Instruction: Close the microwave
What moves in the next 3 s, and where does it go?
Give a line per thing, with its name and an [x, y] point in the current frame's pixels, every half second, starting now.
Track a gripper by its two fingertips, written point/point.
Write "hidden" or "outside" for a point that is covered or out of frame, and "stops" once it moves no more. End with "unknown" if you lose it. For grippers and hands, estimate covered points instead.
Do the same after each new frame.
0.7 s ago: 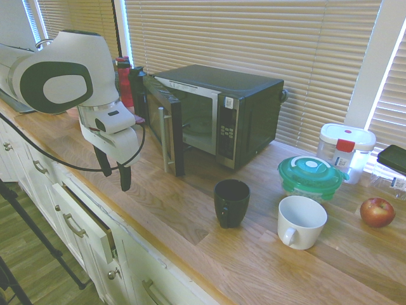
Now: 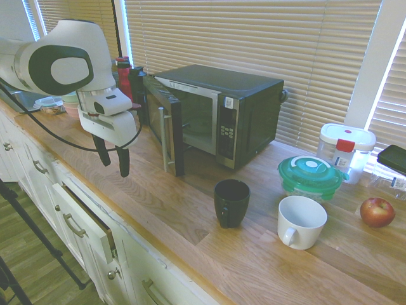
black microwave door: [162, 124] [162, 124] [168, 122] [173, 121] [176, 120] [179, 118] [181, 118]
gripper: [126, 172]/[111, 162] [138, 144]/[122, 139] [157, 129]/[141, 126] [185, 119]/[169, 116] [204, 115]/[186, 114] [201, 114]/[183, 112] [184, 132]/[165, 130]

